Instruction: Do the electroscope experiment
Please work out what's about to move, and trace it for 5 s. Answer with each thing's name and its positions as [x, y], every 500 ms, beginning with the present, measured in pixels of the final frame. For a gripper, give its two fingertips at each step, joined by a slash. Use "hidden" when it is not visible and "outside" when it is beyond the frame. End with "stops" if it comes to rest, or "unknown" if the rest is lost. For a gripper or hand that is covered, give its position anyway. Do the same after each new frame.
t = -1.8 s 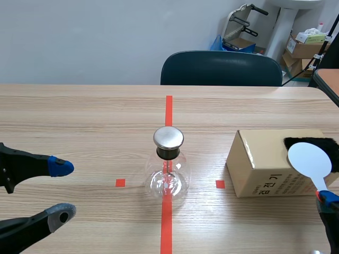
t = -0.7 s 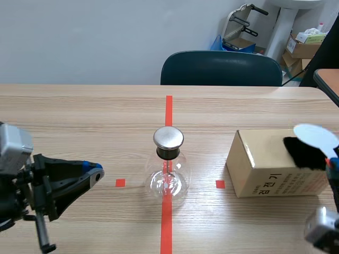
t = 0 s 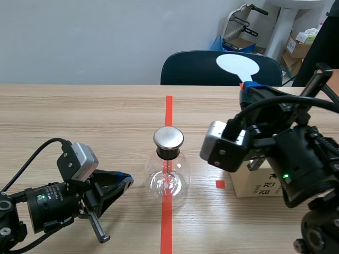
white plastic paddle: [240, 69] [209, 97] [216, 124] [221, 125] [224, 125] stops
robot's left gripper: [131, 179]/[131, 179] [138, 185]/[138, 185] [138, 185]/[138, 185] [138, 185]/[138, 185] [138, 185]/[138, 185] [137, 192]/[137, 192] stops
robot's right gripper: [243, 94]/[244, 93] [214, 121]/[214, 120] [221, 150]/[221, 149] [226, 152]/[226, 151] [228, 151]/[229, 151] stops

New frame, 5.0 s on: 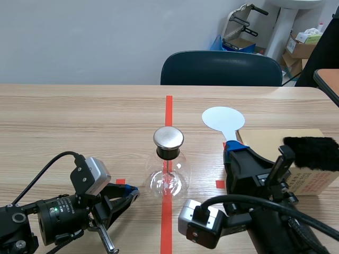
white plastic paddle: [226, 124] [226, 124] [194, 133] [169, 141] [174, 139] [227, 124] [230, 124] [202, 131] [176, 139] [174, 139] [190, 135]
robot's left gripper: [137, 192]/[137, 192] [136, 182]/[136, 182] [135, 181]/[135, 181] [135, 181]/[135, 181] [135, 183]/[135, 183] [135, 183]/[135, 183] [135, 183]/[135, 183] [135, 183]/[135, 183] [133, 189]/[133, 189] [130, 225]/[130, 225] [129, 239]/[129, 239]
robot's right gripper: [229, 151]/[230, 150] [229, 151]/[230, 150] [199, 161]/[199, 160] [181, 171]/[181, 170] [188, 167]/[188, 166] [232, 151]/[232, 150] [247, 149]/[247, 148] [206, 158]/[206, 158] [182, 171]/[182, 170] [182, 171]/[182, 170] [220, 154]/[220, 153]

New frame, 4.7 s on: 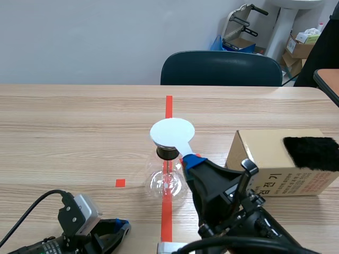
white plastic paddle: [176, 138] [199, 133] [221, 128] [244, 123] [244, 123] [244, 123] [244, 123] [238, 123] [213, 129] [178, 137] [175, 138]
robot's left gripper: [129, 233]/[129, 233] [129, 239]/[129, 239] stops
robot's right gripper: [190, 166]/[190, 165] [236, 150]/[236, 149] [247, 149]/[247, 148] [245, 149]/[246, 148] [245, 149]/[246, 148] [245, 149]/[246, 148] [245, 149]/[246, 148] [245, 149]/[246, 148] [213, 156]/[213, 155] [186, 168]/[186, 167] [186, 168]/[186, 167]

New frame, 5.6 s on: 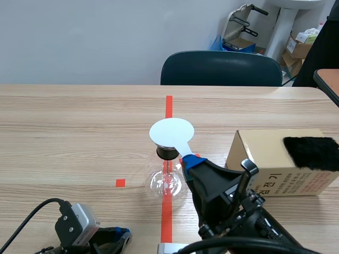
white plastic paddle: [175, 138] [175, 138] [175, 138] [175, 138] [175, 138] [175, 138] [175, 138] [184, 135] [222, 127] [233, 124] [195, 133]
robot's left gripper: [130, 241]/[130, 241] [130, 241]/[130, 241] [130, 241]/[130, 241] [130, 241]/[130, 241] [130, 241]/[130, 241] [130, 241]/[130, 241] [130, 241]/[130, 241] [130, 241]/[130, 241] [130, 241]/[130, 241] [134, 240]/[134, 240] [157, 234]/[157, 234]
robot's right gripper: [186, 168]/[186, 167] [186, 168]/[186, 167] [186, 168]/[186, 167] [186, 168]/[186, 167] [186, 168]/[186, 167] [186, 168]/[186, 167] [186, 168]/[186, 167] [188, 167]/[188, 166] [231, 151]/[231, 150] [246, 149]/[246, 148] [197, 162]/[197, 161]

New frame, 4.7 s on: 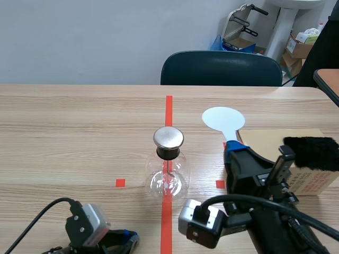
white plastic paddle: [226, 124] [175, 138] [173, 139] [222, 127] [255, 123] [219, 126] [181, 136] [192, 132] [207, 129] [224, 126] [242, 124]
robot's left gripper: [141, 241]/[141, 241] [158, 227]/[158, 227] [144, 207]/[144, 207] [137, 198]/[137, 198] [134, 196]/[134, 196] stops
robot's right gripper: [225, 152]/[226, 151] [186, 168]/[186, 168] [182, 170]/[182, 169] [229, 151]/[229, 151] [260, 148]/[260, 147] [218, 154]/[218, 153] [187, 167]/[187, 167] [191, 165]/[191, 165] [235, 150]/[236, 149] [249, 148]/[249, 148] [249, 148]/[249, 148]

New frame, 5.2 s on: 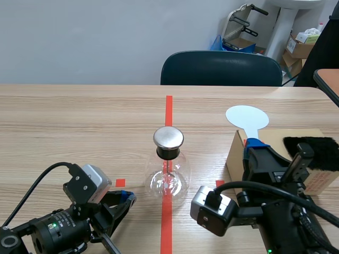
white plastic paddle: [249, 123] [249, 123] [249, 123] [249, 122] [251, 119] [258, 127] [269, 144] [272, 154] [271, 158] stops
robot's left gripper: [134, 196]/[134, 196] [134, 197]/[134, 197] [134, 197]/[134, 197] [134, 197]/[134, 197] [134, 197]/[134, 197] [132, 194]/[137, 199] [114, 182]/[128, 207] [124, 196]/[140, 228] [109, 212]/[126, 249] [113, 204]/[132, 244] [114, 202]/[133, 243]
robot's right gripper: [249, 148]/[249, 148] [249, 149]/[249, 148] [249, 149]/[249, 148] [249, 149]/[249, 148] [249, 149]/[249, 148] [272, 158]/[272, 157] [284, 176]/[284, 175] [278, 182]/[279, 181] [274, 189]/[283, 174] [268, 199]/[290, 161] [268, 199]/[290, 161]

